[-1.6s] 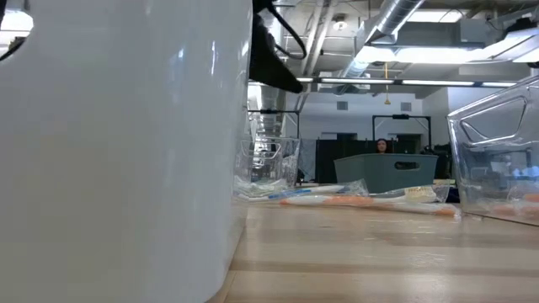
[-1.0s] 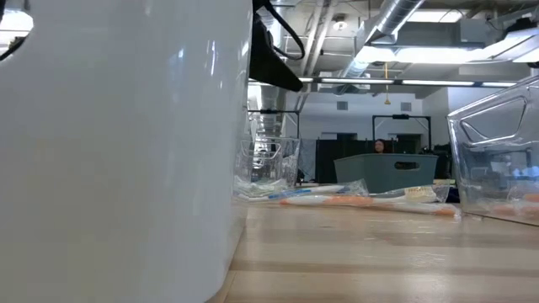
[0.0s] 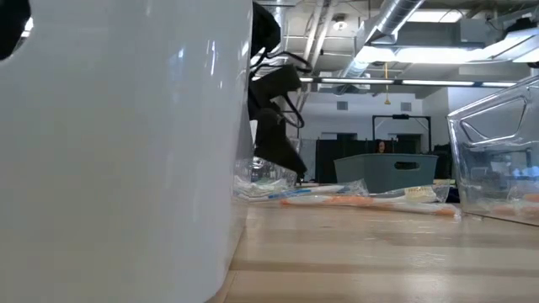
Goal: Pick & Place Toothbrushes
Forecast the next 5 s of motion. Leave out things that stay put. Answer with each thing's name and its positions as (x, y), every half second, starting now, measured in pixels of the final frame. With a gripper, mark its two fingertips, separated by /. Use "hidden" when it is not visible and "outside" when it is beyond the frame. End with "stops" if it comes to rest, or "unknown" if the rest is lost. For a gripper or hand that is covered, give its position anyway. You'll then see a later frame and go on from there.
wrapped blue toothbrush: (303, 192) (303, 192) (303, 192) (303, 192) (303, 192) (303, 193) (300, 195) (298, 195) (298, 158) (298, 121) hidden
robot's left gripper: (302, 166)/(304, 171) (301, 173)/(304, 178) (298, 178)/(303, 180) (294, 175)/(302, 177) (293, 178)/(302, 180) (292, 189)/(301, 191) (296, 194)/(303, 196) (300, 195)/(300, 195) (304, 167)/(304, 167) (282, 76)/(282, 76) outside

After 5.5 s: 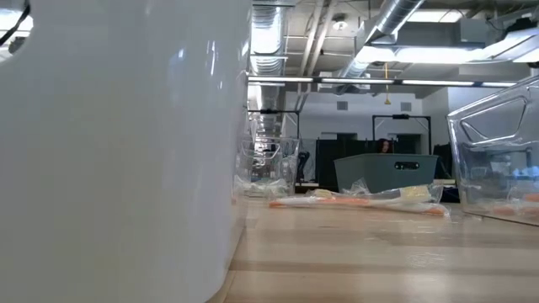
robot's left gripper: outside (153, 151)/(153, 151) (161, 162)/(160, 162) (171, 163)/(160, 164) (189, 154)/(144, 156) (193, 70)/(150, 61) outside (243, 54)/(232, 44) (188, 76)/(174, 65) (166, 54)/(149, 40) (168, 42)/(151, 26)
robot's right gripper: outside outside outside outside outside outside outside (313, 10)/(315, 29) (320, 133)/(318, 134) (341, 188)/(331, 187) (351, 213)/(342, 207)

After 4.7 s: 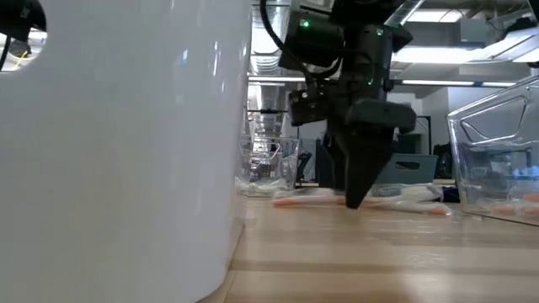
wrapped orange toothbrush: (358, 199) (358, 199) (360, 201) (362, 117) (364, 32) (499, 45) (536, 64) hidden hidden hidden hidden
robot's right gripper: (347, 208)/(337, 203) (351, 212)/(345, 208) (351, 210)/(351, 210) (336, 163)/(336, 163) (352, 45)/(352, 45) (491, 49)/(490, 49) outside outside outside outside outside

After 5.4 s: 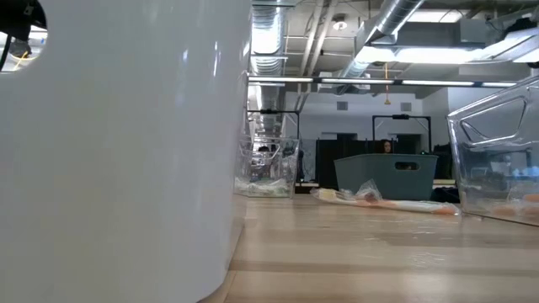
robot's right gripper: outside outside outside outside (517, 80)/(488, 80) (415, 67)/(405, 69) (323, 64)/(331, 74) (335, 164)/(349, 163) (345, 155)/(356, 154) (344, 161)/(359, 167) (351, 191)/(369, 195)

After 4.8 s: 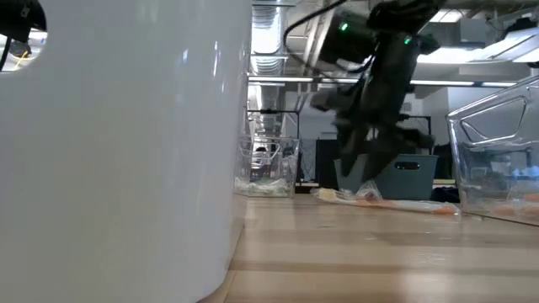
wrapped red and white toothbrush: (362, 194) (361, 194) (360, 194) (360, 194) (360, 195) (357, 188) (350, 143) (362, 93) (392, 112) (395, 134) (392, 143)
robot's left gripper: (167, 42)/(151, 26) (167, 40)/(149, 24) (167, 40)/(149, 24) (167, 40)/(149, 24) (167, 40)/(149, 24) (167, 40)/(149, 24) (166, 40)/(149, 24) (167, 40)/(149, 24) (169, 56)/(151, 41) (173, 49)/(156, 34) (169, 46)/(151, 30)
robot's right gripper: (346, 176)/(365, 182) (349, 182)/(364, 186) (361, 181)/(374, 184) (357, 180)/(370, 183) (361, 209)/(374, 210) (370, 203)/(371, 203) (358, 148)/(359, 148) (377, 94)/(378, 94) (403, 112)/(404, 112) (411, 136)/(412, 136) (399, 151)/(402, 151)

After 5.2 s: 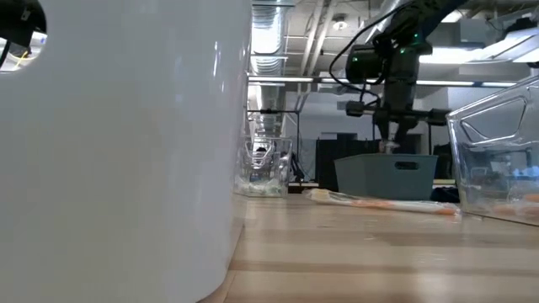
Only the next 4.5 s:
wrapped red and white toothbrush: (389, 145) (388, 156) hidden hidden hidden hidden hidden hidden hidden hidden
robot's left gripper: (170, 42)/(152, 26) (176, 28)/(158, 15) (177, 26)/(158, 13) (177, 28)/(158, 15) (177, 27)/(158, 15) (177, 27)/(157, 15) (177, 27)/(157, 15) (177, 27)/(157, 15) (177, 27)/(157, 15) (182, 39)/(164, 29)
robot's right gripper: (389, 157)/(392, 158) (387, 164)/(389, 164) (380, 185)/(387, 185) (374, 168)/(387, 170) (359, 129)/(377, 135) (325, 96)/(336, 105) (287, 70)/(294, 83) (291, 28)/(297, 48) (303, 31)/(308, 50) (363, 107)/(367, 116)

